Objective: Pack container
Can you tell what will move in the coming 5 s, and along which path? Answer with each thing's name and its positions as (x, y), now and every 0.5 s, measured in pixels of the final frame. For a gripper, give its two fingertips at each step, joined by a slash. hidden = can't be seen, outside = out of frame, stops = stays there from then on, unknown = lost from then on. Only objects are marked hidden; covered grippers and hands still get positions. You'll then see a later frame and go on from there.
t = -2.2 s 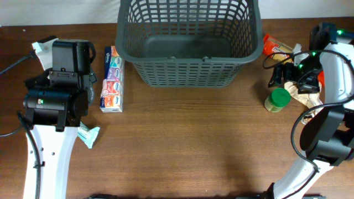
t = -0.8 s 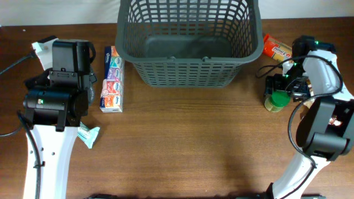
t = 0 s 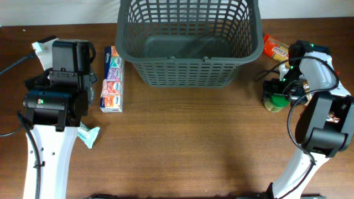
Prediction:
green-lidded jar: (277, 100) (277, 101) (276, 102) (275, 102) (283, 85) (293, 61) hidden hidden (202, 14) (204, 38) (204, 44)
robot's right gripper: (264, 102)/(288, 106) (262, 109)/(285, 113) (263, 108)/(284, 111) (266, 108)/(281, 111) (268, 100)/(284, 103) (293, 55)/(311, 59) (291, 19)/(310, 24) outside (196, 17)/(212, 16) (198, 46)/(213, 45) (198, 44)/(213, 42)

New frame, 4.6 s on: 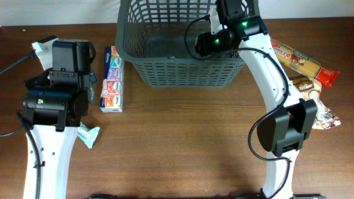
robot's right gripper: (199, 48)/(214, 46) (198, 44)/(213, 42) (197, 47)/(212, 45) (196, 47)/(214, 45) (195, 47)/(215, 45) (196, 22)/(220, 19) outside/(320, 4) (316, 16)/(348, 32) (341, 57)/(350, 85) (335, 76)/(350, 101) (342, 73)/outside

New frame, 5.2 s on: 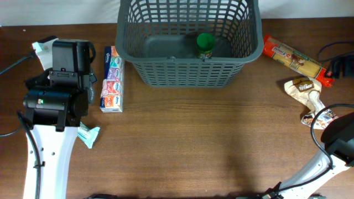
beige and brown pouch: (311, 102) (311, 102) (311, 102) (311, 102) (312, 102) (314, 103) (319, 90) (330, 57) hidden hidden (208, 21)
robot's right gripper: (325, 76)/(352, 78) (322, 91)/(347, 88) (306, 109)/(328, 106) (302, 104)/(323, 102) (303, 109)/(324, 106) (303, 111)/(325, 108) (315, 106)/(315, 106) (322, 67)/(322, 67) outside outside (208, 15)/(208, 15)

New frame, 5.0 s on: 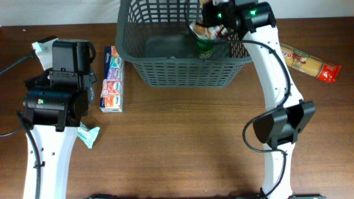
green-lidded jar: (205, 46) (205, 46) (191, 48) stops
beige and brown pouch: (207, 20) (217, 33) (215, 55) stops
robot's right gripper: (206, 12)/(206, 12) (217, 34)/(222, 34) (216, 30)/(224, 29) outside (272, 2)/outside outside (322, 40)/(326, 68) (320, 49)/(317, 74) (310, 53)/(306, 75) (305, 40)/(313, 64) (308, 39)/(312, 63)

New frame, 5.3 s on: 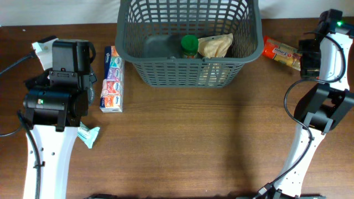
red and yellow spaghetti packet: (301, 60) (301, 60) (301, 60) (301, 60) (301, 60) (301, 60) (301, 60) (300, 60) (295, 63) (295, 65) (311, 44)
robot's right gripper: (301, 54)/(303, 76) (305, 56)/(303, 77) (306, 53)/(303, 75) (306, 60)/(301, 81) (312, 56)/(308, 77) (312, 49)/(307, 71) (306, 53)/(301, 74) (304, 58)/(299, 75) (300, 69)/(297, 76) (300, 71)/(299, 72) (332, 40)/(332, 41)

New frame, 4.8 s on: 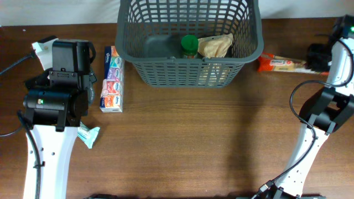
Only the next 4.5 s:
red and yellow spaghetti packet: (296, 65) (333, 13) (243, 0) (203, 14) (209, 36) (208, 44) stops
robot's right gripper: (309, 63)/(309, 63) outside outside outside (217, 17)/(218, 17) (212, 19)/(224, 20) outside outside outside outside

